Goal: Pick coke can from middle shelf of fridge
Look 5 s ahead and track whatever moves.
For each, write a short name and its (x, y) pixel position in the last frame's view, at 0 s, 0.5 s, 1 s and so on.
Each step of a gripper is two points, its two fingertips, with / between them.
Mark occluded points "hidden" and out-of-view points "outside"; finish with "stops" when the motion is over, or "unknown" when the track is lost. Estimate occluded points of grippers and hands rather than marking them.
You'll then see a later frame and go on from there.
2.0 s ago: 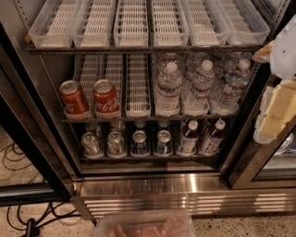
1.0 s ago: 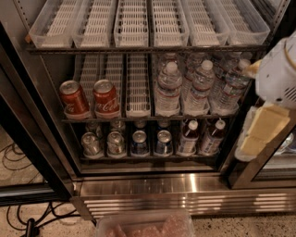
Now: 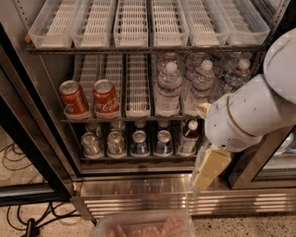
robot gripper: (195, 107)/(196, 190) (166, 111)/(168, 196) (137, 115)/(139, 203) (119, 119)/(118, 208) (127, 123)/(112, 211) (135, 123)/(105, 208) (144, 118)/(98, 192) (140, 115)/(91, 184) (136, 112)/(85, 177) (127, 105)/(76, 165) (129, 103)/(74, 156)

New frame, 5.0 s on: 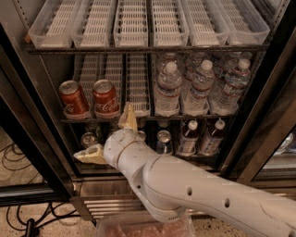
robot gripper: (129, 103)/(74, 156) (135, 103)/(74, 146) (141, 104)/(77, 140) (145, 105)/(79, 136) (145, 105)/(78, 134) (133, 102)/(84, 123) (129, 100)/(88, 116) (126, 97)/(89, 110) (122, 93)/(89, 104) (122, 91)/(91, 101) (120, 92)/(91, 101)

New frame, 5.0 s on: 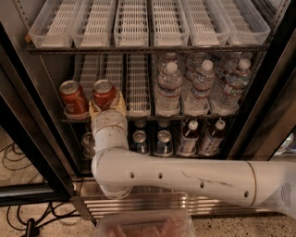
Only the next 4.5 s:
red Coca-Cola can: (105, 98) (105, 97) (105, 97) (103, 97) (102, 97) (101, 95) (105, 94) (111, 96) (106, 97) (121, 94)
robot gripper: (120, 92)/(91, 101) (119, 92)/(91, 101) (118, 92)/(91, 101) (116, 90)/(89, 100) (114, 87)/(87, 100) (115, 86)/(86, 100) (119, 86)/(88, 101) (124, 87)/(94, 103) (119, 88)/(88, 106) (134, 87)/(104, 103)

